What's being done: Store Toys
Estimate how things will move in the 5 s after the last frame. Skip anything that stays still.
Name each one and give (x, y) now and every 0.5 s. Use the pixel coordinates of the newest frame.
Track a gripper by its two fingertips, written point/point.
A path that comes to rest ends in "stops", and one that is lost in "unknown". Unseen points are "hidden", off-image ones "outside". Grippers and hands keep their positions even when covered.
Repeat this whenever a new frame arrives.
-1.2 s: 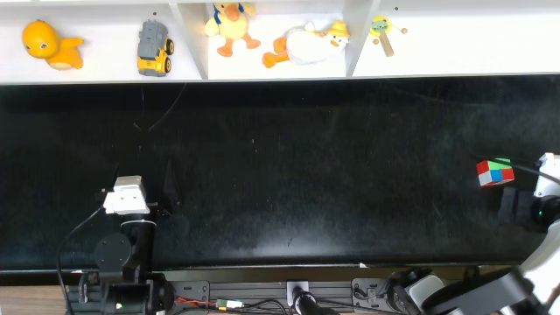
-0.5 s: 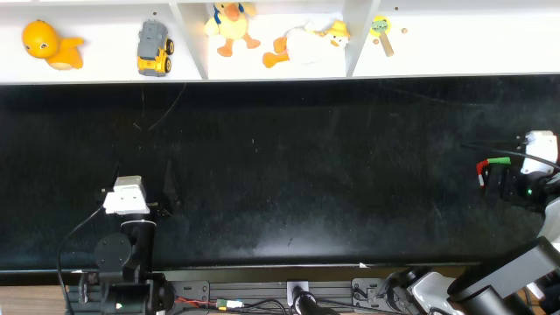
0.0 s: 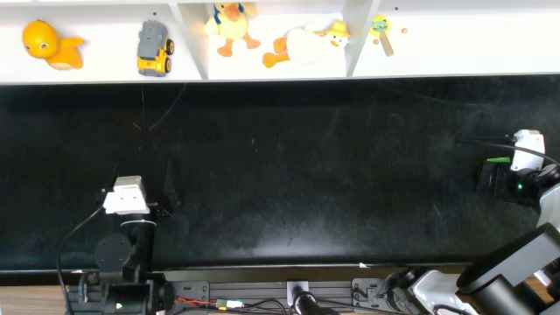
multicolored puzzle cube: (495, 172) (494, 171) (494, 171) (480, 151) (496, 90) (487, 60) (474, 48) stops
right gripper: (478, 192)/(494, 158) (482, 191)/(495, 162) (490, 186)/(497, 163) (477, 167)/(484, 143) (491, 111)/(497, 84) (483, 79)/(490, 53) (466, 72)/(473, 44) (451, 85)/(461, 51) (437, 98)/(450, 58) (416, 121)/(448, 102) (395, 144)/(445, 147)

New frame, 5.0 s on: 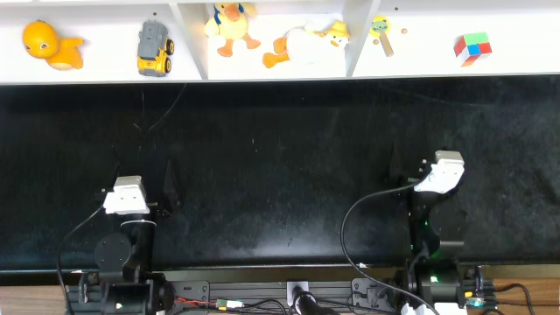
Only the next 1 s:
right gripper: (395, 144)/(445, 147) (391, 157)/(442, 160) (391, 153)/(443, 157)

